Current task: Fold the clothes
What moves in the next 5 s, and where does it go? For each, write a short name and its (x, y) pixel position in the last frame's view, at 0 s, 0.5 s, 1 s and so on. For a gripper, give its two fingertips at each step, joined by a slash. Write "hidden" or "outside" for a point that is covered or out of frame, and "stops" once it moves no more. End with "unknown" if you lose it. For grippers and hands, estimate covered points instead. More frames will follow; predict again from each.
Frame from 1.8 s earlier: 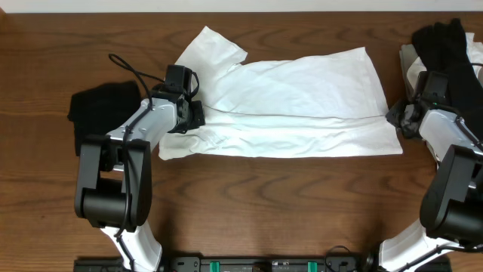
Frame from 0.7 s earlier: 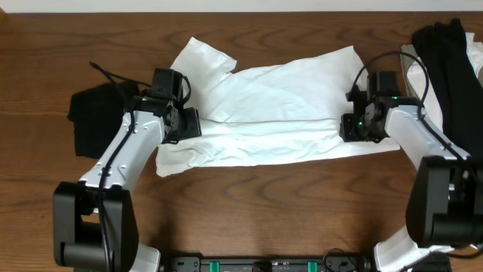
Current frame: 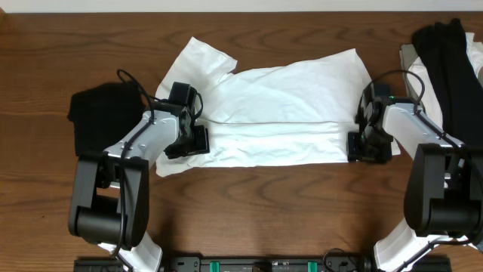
white t-shirt: (269, 113) (265, 122) (264, 124) (264, 124) (268, 128) (271, 140) (272, 144) (272, 145) (271, 149) (269, 151) (267, 152)
robot's left gripper: (184, 153)/(205, 150) (179, 177)/(201, 174) (179, 177)/(201, 174) (179, 177)/(201, 174) (179, 177)/(201, 174) (177, 188)/(200, 185) (175, 193)/(198, 190) (178, 185)/(200, 183) (178, 183)/(200, 180) (169, 187)/(191, 186) (165, 185)/(188, 184)
robot's right gripper: (351, 162)/(367, 163) (359, 176)/(376, 180) (355, 122)/(373, 125) (349, 119)/(367, 121) (356, 130)/(376, 134) (363, 149)/(383, 156) (363, 152)/(384, 162) (362, 153)/(384, 163) (360, 177)/(384, 188) (381, 169)/(404, 183) (382, 163)/(407, 178)

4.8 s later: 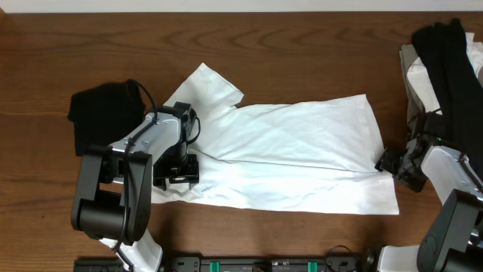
robot's left gripper: (167, 188)/(190, 187) (157, 169)/(190, 166) (158, 111)/(194, 108) (166, 77)/(199, 81) (171, 86)/(201, 91) (175, 90)/(201, 95) (172, 78)/(202, 82) (163, 85)/(187, 82) (175, 91)/(189, 90) (182, 94)/(182, 94) (184, 100)/(185, 100)
robot's right gripper: (382, 167)/(406, 181) (386, 142)/(412, 156) (368, 125)/(399, 137) (365, 128)/(396, 140) (365, 130)/(395, 142) (365, 132)/(393, 143) (366, 134)/(395, 146) (366, 135)/(396, 147) (366, 136)/(396, 147) (368, 134)/(396, 145) (366, 117)/(396, 126)

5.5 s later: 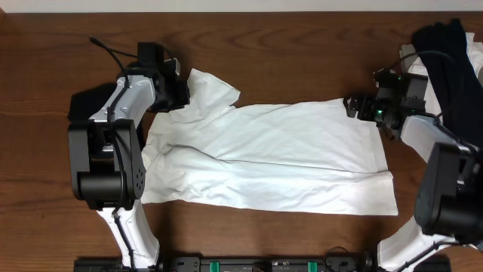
white t-shirt: (266, 153) (266, 153) (266, 153) (266, 154) (268, 156) (269, 157) (271, 166) (275, 176) (277, 179) stops
robot's left gripper: (184, 100)/(185, 100) (184, 101)/(185, 100) (184, 101)/(185, 100) (184, 101)/(185, 100) (184, 102)/(185, 102) (178, 98)/(179, 98) (170, 119)/(170, 119) (158, 142)/(158, 142) (157, 155)/(158, 154) (161, 171)/(162, 170) (162, 173)/(162, 173)
robot's right gripper: (345, 99)/(370, 103) (347, 97)/(367, 101) (349, 98)/(364, 101) (355, 99)/(358, 100) (357, 102)/(357, 102) (380, 105)/(380, 105) (395, 133)/(395, 133) (400, 156)/(400, 156) (404, 168)/(404, 168) (403, 177)/(404, 177) (402, 184)/(402, 184)

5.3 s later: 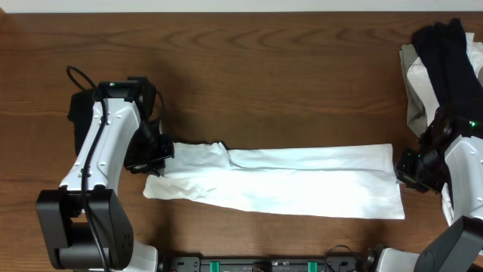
white t-shirt: (279, 180) (279, 180) (279, 180) (279, 180) (279, 180) (279, 180) (276, 181) (275, 182) (276, 181) (278, 178) (322, 170)
robot's left gripper: (162, 174)/(162, 173) (162, 174)/(163, 173) (153, 188)/(173, 183) (182, 146)/(182, 146) (200, 165)/(201, 165) (200, 173)/(202, 173) (195, 175)/(215, 171) (192, 171)/(213, 167) (190, 152)/(212, 149) stops
robot's right gripper: (399, 181)/(406, 185) (386, 185)/(397, 192) (385, 184)/(396, 191) (385, 184)/(397, 191) (382, 181)/(400, 193) (379, 174)/(406, 192) (378, 169)/(404, 186) (371, 170)/(394, 186) (375, 179)/(376, 180) (394, 162)/(394, 162) (436, 143)/(436, 143)

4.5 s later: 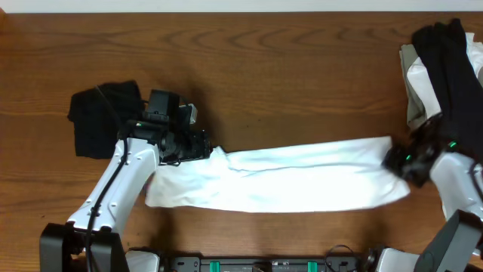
white t-shirt: (278, 178) (322, 170) (306, 172) (294, 174) stops
robot's right gripper: (394, 162)/(394, 162) (436, 143)/(436, 143) (376, 141)/(376, 141) (340, 149)/(340, 149) (308, 157)/(319, 157) (326, 160)/(343, 160) (334, 179)/(346, 178) (325, 188)/(337, 187) (307, 145)/(322, 145) (305, 147)/(318, 147) (301, 145)/(301, 145)

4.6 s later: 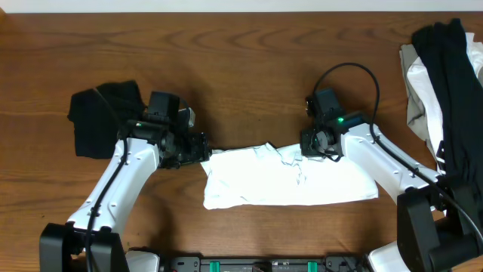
white t-shirt: (294, 175) (294, 175) (294, 175) (294, 175) (294, 175) (293, 175) (293, 175) (293, 175) (218, 160) (206, 153) (224, 155)
robot's left gripper: (189, 156)/(211, 152) (189, 156)/(211, 152) (189, 156)/(211, 152) (189, 156)/(211, 152) (189, 155)/(211, 152) (186, 160)/(215, 154) (200, 178)/(226, 169) (224, 179)/(225, 179) (152, 147)/(153, 147) (145, 127)/(146, 127) (215, 131)/(216, 131)
robot's right gripper: (310, 147)/(312, 147) (296, 147)/(302, 146) (305, 153)/(305, 153) (294, 172)/(294, 172) (287, 162)/(291, 160) (312, 128)/(323, 125) (325, 136)/(335, 135) (326, 137)/(337, 136) (340, 141)/(352, 141) (342, 146)/(354, 146) (342, 150)/(354, 150)

